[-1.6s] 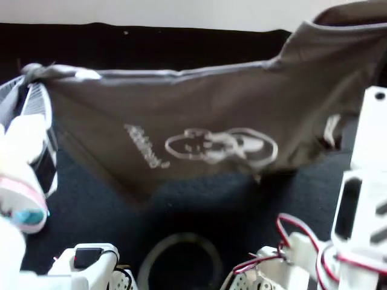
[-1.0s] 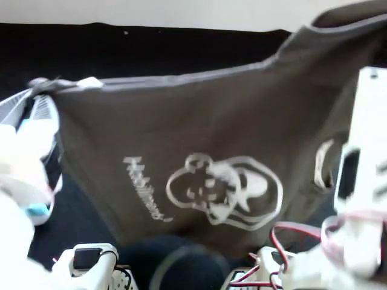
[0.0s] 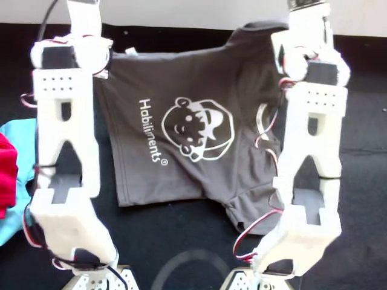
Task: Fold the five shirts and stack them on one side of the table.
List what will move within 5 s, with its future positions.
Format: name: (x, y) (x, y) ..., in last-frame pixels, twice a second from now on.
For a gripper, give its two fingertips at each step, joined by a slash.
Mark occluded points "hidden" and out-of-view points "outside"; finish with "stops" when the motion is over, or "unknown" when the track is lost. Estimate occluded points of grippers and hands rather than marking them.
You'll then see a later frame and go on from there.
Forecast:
gray printed T-shirt: (202, 126) (202, 141) (203, 151) (207, 156) (209, 166) (209, 168) (209, 169) (209, 169) (209, 169) (209, 169) (209, 165)
left gripper: (91, 74)/(96, 75) (103, 94)/(108, 96) (108, 111)/(112, 112) (103, 127)/(108, 128) (102, 163)/(107, 164) (105, 178)/(110, 179) (106, 188)/(116, 191) (92, 166)/(108, 168) (88, 144)/(102, 143) (105, 145)/(114, 146) (98, 138)/(106, 138)
right gripper: (284, 63)/(290, 63) (266, 88)/(271, 88) (256, 105)/(262, 105) (270, 111)/(275, 111) (279, 151)/(284, 151) (273, 188)/(279, 188) (270, 212)/(282, 210) (277, 206)/(297, 202) (274, 181)/(292, 177) (256, 144)/(266, 143) (270, 144)/(277, 144)

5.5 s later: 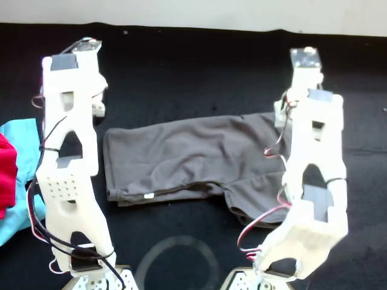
left gripper: (90, 125)/(97, 126) (103, 155)/(110, 157) (109, 169)/(115, 171) (110, 171)/(116, 173) (111, 173)/(118, 175) (114, 175)/(121, 177) (117, 176)/(124, 178) (118, 162)/(125, 164) (123, 182)/(130, 185) (121, 178)/(127, 181) (116, 166)/(123, 169)
right gripper: (281, 130)/(287, 130) (283, 132)/(289, 132) (277, 149)/(284, 149) (266, 175)/(273, 174) (266, 191)/(273, 190) (282, 192)/(289, 192) (298, 194)/(304, 195) (287, 183)/(294, 183) (281, 179)/(287, 179) (286, 173)/(292, 173) (293, 166)/(299, 166)

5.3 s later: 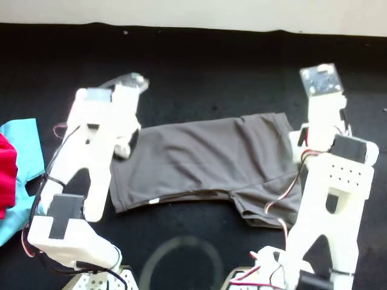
gray printed T-shirt: (215, 165) (213, 162) (211, 158) (210, 155) stops
left gripper: (114, 159)/(120, 161) (115, 149)/(122, 151) (117, 140)/(124, 141) (119, 130)/(125, 131) (116, 135)/(122, 136) (112, 178)/(119, 179) (115, 197)/(122, 199) stops
right gripper: (297, 162)/(304, 161) (289, 146)/(296, 146) (281, 130)/(288, 130) (273, 115)/(280, 115) (288, 105)/(295, 105) (287, 126)/(294, 126) (262, 180)/(269, 178) (255, 213)/(266, 208) (259, 210)/(275, 197) (260, 219)/(274, 199) (257, 222)/(271, 202)

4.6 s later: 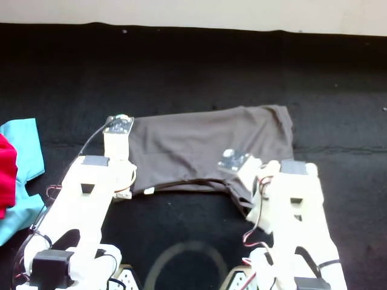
gray printed T-shirt: (210, 155) (210, 155) (210, 155) (210, 156) (210, 156) (210, 156) (210, 156) (206, 153) (201, 150) stops
right gripper: (258, 222)/(272, 202) (256, 222)/(271, 202) (256, 221)/(270, 202) (258, 213)/(271, 199) (256, 209)/(270, 191) (247, 216)/(259, 200) (251, 208)/(258, 199) (259, 186)/(263, 182) (257, 155)/(262, 151) (257, 137)/(263, 130) (266, 139)/(278, 126)

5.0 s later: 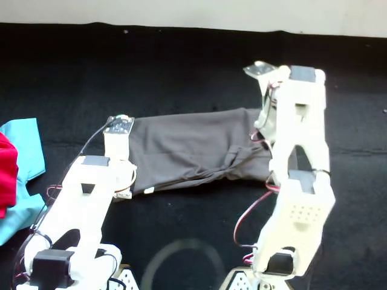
left gripper: (116, 198)/(123, 199) (116, 198)/(123, 199) (116, 198)/(123, 199) (116, 198)/(123, 199) (116, 198)/(123, 199) (116, 198)/(123, 199) (115, 193)/(122, 195) (106, 178)/(120, 177) (94, 167)/(119, 163) (97, 167)/(117, 165) (98, 165)/(109, 164)
right gripper: (266, 139)/(278, 126) (253, 158)/(261, 152) (229, 155)/(235, 151) (249, 146)/(255, 143) (262, 146)/(268, 144) (261, 152)/(267, 150) (261, 145)/(267, 143) (267, 142)/(273, 140) (272, 151)/(278, 149) (272, 164)/(278, 163) (268, 183)/(274, 182)

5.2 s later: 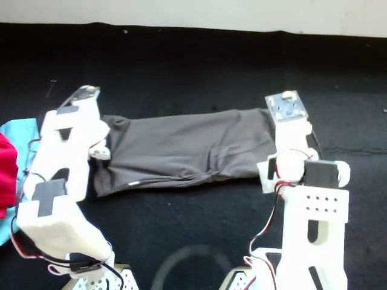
gray printed T-shirt: (191, 150) (163, 152) (190, 149) (212, 147) (215, 148) stops
left gripper: (99, 164)/(105, 164) (68, 161)/(74, 160) (135, 135)/(141, 137) (210, 139)/(216, 143) (244, 149)/(249, 153) (222, 127)/(235, 134) (223, 137)/(229, 140) (238, 135)/(244, 139) (227, 126)/(233, 130) (221, 135)/(227, 138) (241, 135)/(247, 139)
right gripper: (267, 190)/(273, 189) (270, 209)/(276, 208) (278, 225)/(284, 225) (280, 227)/(286, 228) stops

